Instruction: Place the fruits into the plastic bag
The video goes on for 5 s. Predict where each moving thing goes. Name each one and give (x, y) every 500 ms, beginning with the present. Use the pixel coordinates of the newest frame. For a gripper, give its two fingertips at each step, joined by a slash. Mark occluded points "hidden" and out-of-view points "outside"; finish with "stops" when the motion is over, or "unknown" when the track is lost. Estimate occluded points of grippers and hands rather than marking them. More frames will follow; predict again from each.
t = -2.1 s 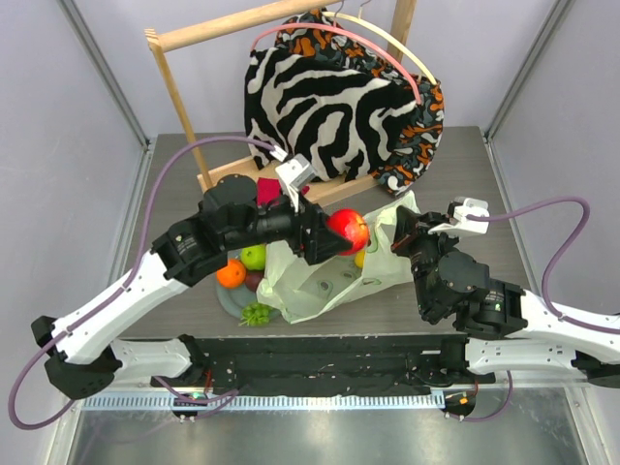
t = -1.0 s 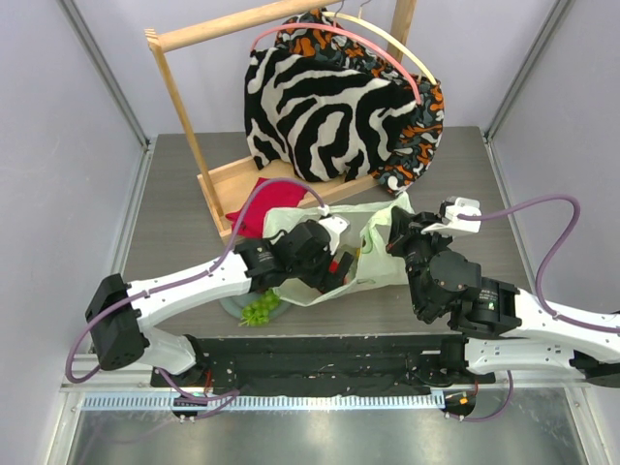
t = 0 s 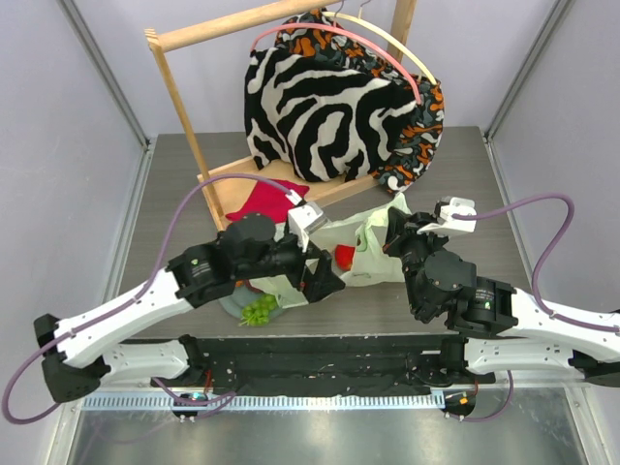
orange: (231, 273) (231, 273) (231, 273) (231, 273) (231, 273) (232, 272) (232, 272) (229, 266) (231, 226) (320, 238) (322, 252)
robot's left gripper: (324, 255)/(345, 284) (288, 217)/(315, 240) (199, 208)/(229, 196) (207, 266)/(232, 247) (210, 271)/(238, 255) (215, 273)/(243, 258) (219, 275)/(240, 263) (212, 267)/(234, 255) (216, 227)/(238, 219) (308, 218)/(326, 231) (310, 241)/(333, 256)
robot's right gripper: (394, 208)/(395, 209) (394, 209)/(395, 209) (394, 210)/(395, 210) (393, 210)/(395, 210) (386, 213)/(387, 213) stops

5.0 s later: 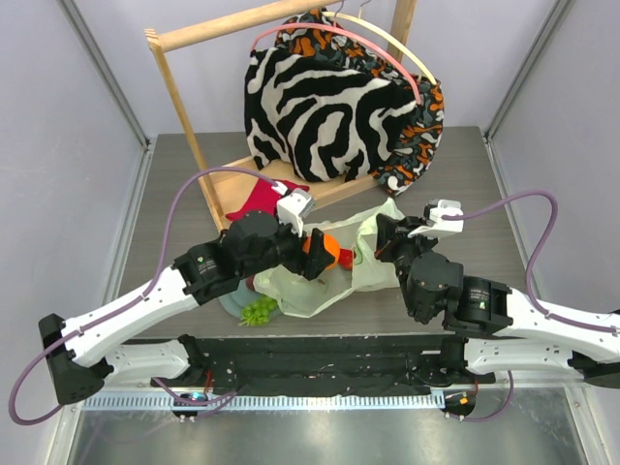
orange: (322, 251) (328, 257) (331, 263) (330, 265) stops
green apple: hidden hidden hidden hidden (255, 255) (255, 255) (255, 255) (254, 257) (253, 257) (242, 234) (250, 212)
robot's left gripper: (311, 241)/(334, 257) (314, 251)/(337, 265) (312, 259)/(341, 275) (314, 256)/(343, 273) (287, 220)/(317, 238) (211, 241)/(240, 227) (231, 255)/(254, 238) (239, 265)/(261, 247) (244, 261)/(261, 247) (228, 240)/(246, 228) (238, 212)/(259, 208)

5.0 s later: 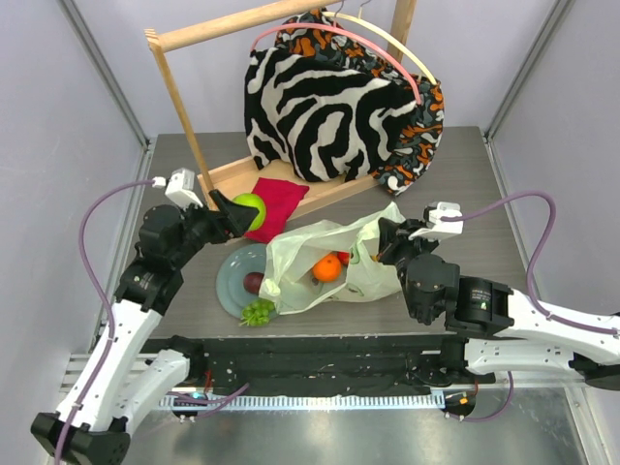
green apple: (248, 211) (324, 245) (329, 255) (332, 276) (333, 281) (333, 287) stops
dark purple plum: (254, 283) (254, 283) (254, 283) hidden hidden (254, 283) (254, 283) (254, 283) (254, 283) (252, 280) (235, 261)
robot's left gripper: (234, 214)/(256, 209) (310, 237)/(331, 252) (315, 248)/(339, 260) (314, 259)/(341, 273) (313, 260)/(342, 274) (313, 245)/(336, 269) (228, 213)/(257, 207) (219, 283)/(245, 267) (231, 289)/(255, 275) (248, 285)/(264, 276) (227, 277)/(244, 267)

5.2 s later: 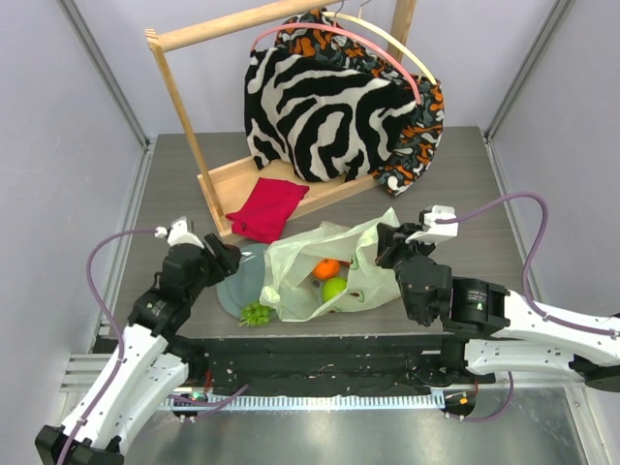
orange: (326, 266) hidden hidden (327, 267) (329, 269) (328, 268) (312, 261) (305, 261) stops
green apple: (334, 290) (334, 290) (334, 290) (335, 288) (336, 285) (335, 285) (326, 278) (323, 272) (325, 272) hidden (333, 276)
dark purple plum: (230, 255) (288, 251) (331, 261) (319, 277) (322, 294) (321, 298) (311, 291) (306, 288) (309, 288) stops
pale green plastic bag: (331, 269) (331, 270) (330, 270) (331, 271) (332, 271) (332, 272) (325, 262) (323, 259) (321, 260) stops
robot's left gripper: (220, 262)/(238, 254) (273, 225)/(292, 228) (319, 259)/(338, 272) (310, 271)/(329, 281) (317, 280)/(345, 294) (319, 279)/(346, 295) (299, 234)/(329, 252) (309, 239)/(337, 259) (308, 239)/(337, 252) (305, 236)/(334, 248) (304, 234)/(333, 241)
robot's right gripper: (383, 224)/(384, 224) (379, 225)/(380, 225) (380, 225)/(381, 225) (379, 225)/(380, 225) (382, 224)/(383, 224) (381, 225)/(383, 225) (380, 225)/(381, 225) (378, 226)/(379, 226) (350, 241)/(371, 235) (318, 270)/(340, 253) (309, 295)/(330, 273)

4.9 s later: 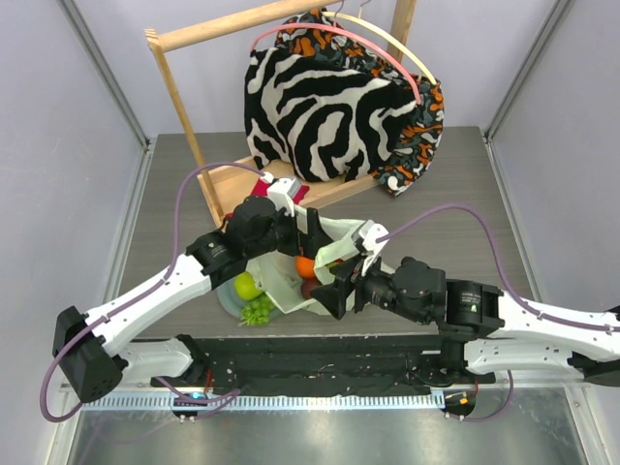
red apple: hidden hidden (333, 251) (332, 251) (334, 249) (345, 255) hidden hidden hidden (353, 272) (352, 273)
orange: (308, 264) (309, 263) (311, 263) (310, 262) (309, 262) (324, 264) hidden hidden hidden hidden hidden
pale green plastic bag: (320, 264) (321, 262) (322, 255) (320, 254) (320, 252) (349, 241) (366, 244) (368, 247) stops
robot's left gripper: (303, 234)/(333, 241) (310, 239)/(336, 250) (319, 286)/(327, 307) (267, 211)/(291, 238) (250, 244)/(286, 257) (301, 227)/(302, 227) (309, 180)/(309, 180) (288, 184)/(315, 190) (201, 206)/(228, 193) (206, 265)/(227, 245) (223, 288)/(245, 270)
robot's right gripper: (311, 291)/(331, 269) (334, 270)/(335, 269) (355, 248)/(356, 248) (356, 248)/(357, 248) (360, 243)/(361, 243) (384, 214)/(385, 214) (440, 211)/(441, 211) (426, 218)/(427, 218) (424, 218)/(425, 218) (419, 219)/(420, 219) (412, 220)/(414, 220)

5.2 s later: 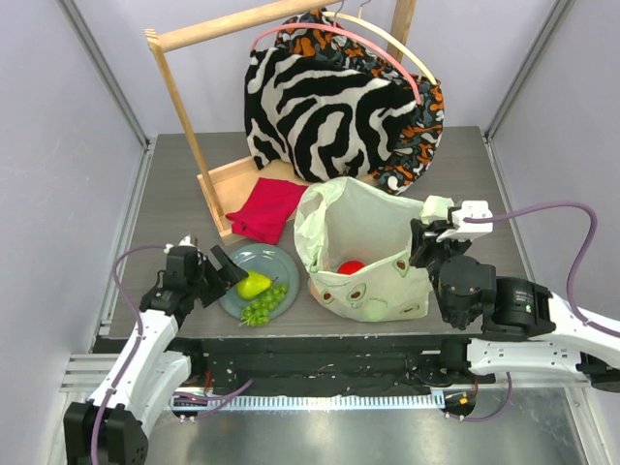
yellow-green pear: (252, 284) (252, 284) (249, 279) (252, 255) (259, 229) (291, 207) (331, 197) hidden (344, 263) hidden hidden
robot's left gripper: (224, 290)/(246, 273) (236, 287)/(254, 274) (234, 282)/(249, 270) (226, 256)/(243, 247) (244, 233)/(262, 229) (283, 203)/(306, 207) (313, 191)/(341, 201) (326, 225)/(350, 238) (327, 245)/(353, 263) (324, 244)/(355, 265) (277, 233)/(309, 257)
robot's right gripper: (414, 220)/(415, 220) (415, 220)/(416, 220) (414, 221)/(415, 221) (406, 222)/(408, 222) (405, 222)/(406, 222) (403, 223)/(404, 223) (408, 223)/(409, 223) (409, 223)/(411, 223) (404, 225)/(405, 225) stops

